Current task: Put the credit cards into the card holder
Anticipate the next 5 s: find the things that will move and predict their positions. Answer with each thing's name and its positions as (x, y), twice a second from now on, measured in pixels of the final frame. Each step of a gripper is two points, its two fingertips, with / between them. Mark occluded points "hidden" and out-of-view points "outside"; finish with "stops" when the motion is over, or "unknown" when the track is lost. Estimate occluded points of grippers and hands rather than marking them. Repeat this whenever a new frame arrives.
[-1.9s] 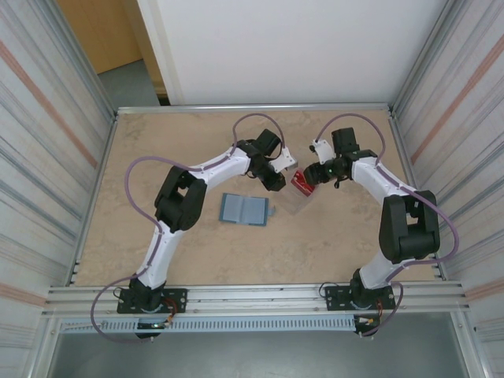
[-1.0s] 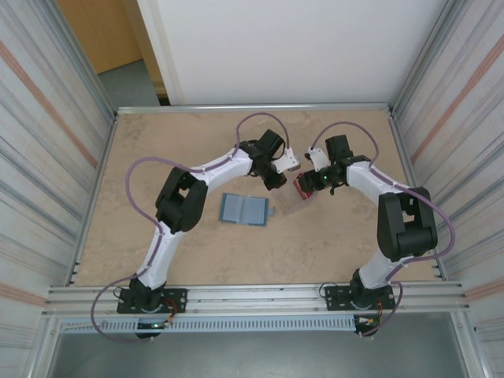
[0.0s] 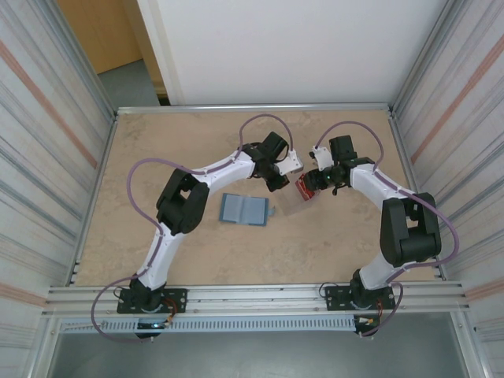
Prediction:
red credit card: (306, 187) (307, 187) (307, 187) (309, 187) (310, 186) (310, 185) (311, 185) (312, 183) (312, 180) (311, 175) (310, 170)
robot's left gripper: (284, 184)/(284, 185) (286, 185)/(286, 185) (286, 185)/(286, 185) (286, 185)/(286, 185) (286, 185)/(286, 185) (286, 185)/(287, 186) (287, 185)/(287, 185) (287, 185)/(287, 185) (287, 185)/(287, 185) (286, 184)/(287, 187) (282, 170)/(289, 183)
robot's right gripper: (307, 182)/(317, 178) (306, 184)/(316, 180) (307, 183)/(317, 180) (309, 181)/(318, 178) (310, 180)/(315, 179) (311, 180)/(314, 179) (311, 180)/(315, 178) (311, 179)/(316, 178) (313, 178)/(316, 177) (313, 175)/(313, 175) (318, 164)/(319, 164)

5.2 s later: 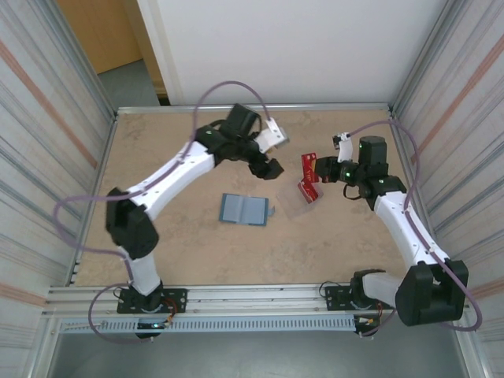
red credit card: (310, 168) (273, 171) (255, 172) (250, 173) (249, 175) (249, 176) (249, 178) (251, 186) (254, 195) (256, 203) (252, 205)
robot's left gripper: (272, 153)/(281, 170) (231, 166)/(237, 170) (241, 166)/(240, 170) (242, 168)/(242, 168) (242, 170)/(242, 170) (242, 173)/(242, 173) (243, 174)/(243, 174) (224, 163)/(227, 165) (226, 194)/(226, 194) (228, 205)/(229, 205) (224, 206)/(224, 206)
robot's right gripper: (312, 163)/(312, 163) (272, 167)/(272, 167) (257, 167)/(257, 167) (253, 166)/(253, 165) (259, 172)/(261, 172) (256, 177)/(257, 176) (253, 179)/(254, 179) (262, 187)/(262, 187) (266, 198)/(266, 198) (259, 204)/(259, 204) (249, 206)/(249, 206)

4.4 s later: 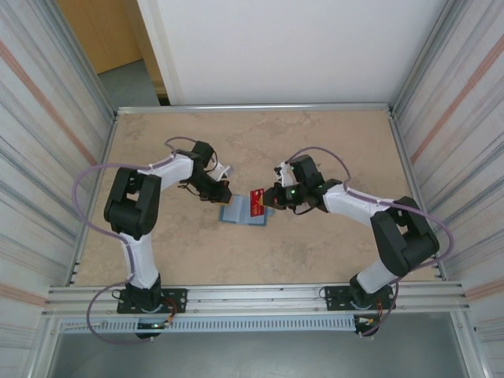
red credit card: (257, 202) (253, 204) (249, 207) (245, 209) (242, 208) (241, 207) (239, 208) stops
robot's right gripper: (260, 202)/(260, 202) (250, 206)/(250, 206) (248, 209)/(248, 209) (247, 208)/(247, 208) (245, 207)/(245, 207) (245, 207)/(245, 207) (241, 207)/(243, 208) stops

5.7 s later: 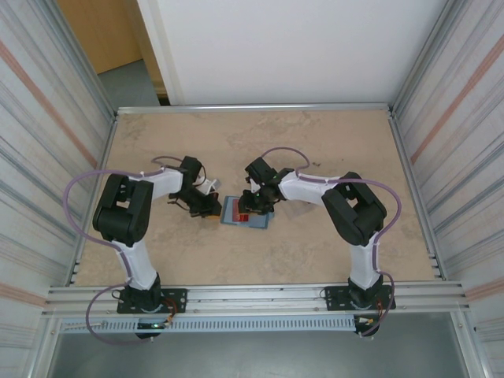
robot's left gripper: (222, 216)/(222, 216) (228, 221)/(229, 221) (230, 214)/(230, 214) (231, 218)/(232, 218) (233, 218)/(233, 218) (232, 218)/(232, 218) (233, 211)/(234, 211) stops
robot's right gripper: (241, 212)/(248, 212) (243, 213)/(249, 214) (246, 214)/(254, 215) (246, 216)/(253, 216) (244, 219)/(252, 218) (247, 218)/(255, 218) (257, 209)/(265, 210) (253, 210)/(261, 210) (247, 209)/(255, 209) (245, 210)/(252, 211) (242, 210)/(250, 210)

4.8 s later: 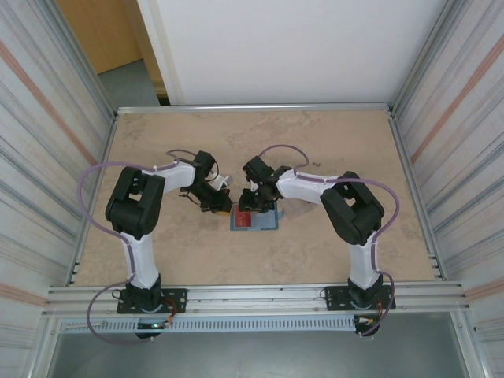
robot's right gripper: (242, 210)/(250, 210) (243, 209)/(251, 209) (257, 217)/(265, 216) (262, 221)/(270, 220) (260, 220)/(268, 220) (257, 219)/(265, 219) (250, 216)/(256, 216) (255, 213)/(262, 213) (263, 222)/(270, 222) (256, 218)/(263, 219) (251, 217)/(258, 218)

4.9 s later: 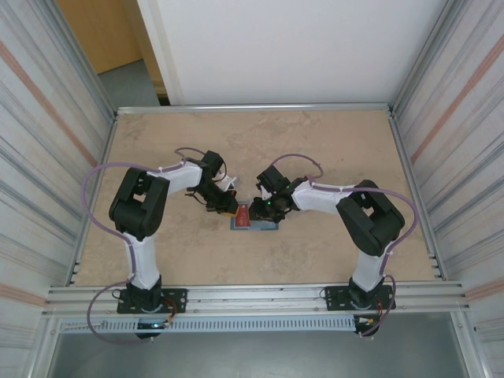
robot's left gripper: (237, 215)/(237, 215) (238, 213)/(238, 213) (245, 204)/(245, 204) (244, 210)/(244, 210) (242, 211)/(242, 211) (242, 211)/(242, 211) (234, 195)/(235, 195) (222, 189)/(222, 189) (229, 200)/(229, 200) (255, 186)/(255, 186) (286, 181)/(287, 181)
robot's right gripper: (251, 218)/(258, 218) (248, 219)/(253, 219) (247, 219)/(251, 219) (247, 219)/(251, 219) (250, 209)/(256, 209) (247, 215)/(253, 216) (237, 215)/(243, 216) (226, 214)/(232, 215) (247, 198)/(254, 198) (300, 186)/(313, 186) (319, 181)/(337, 181)

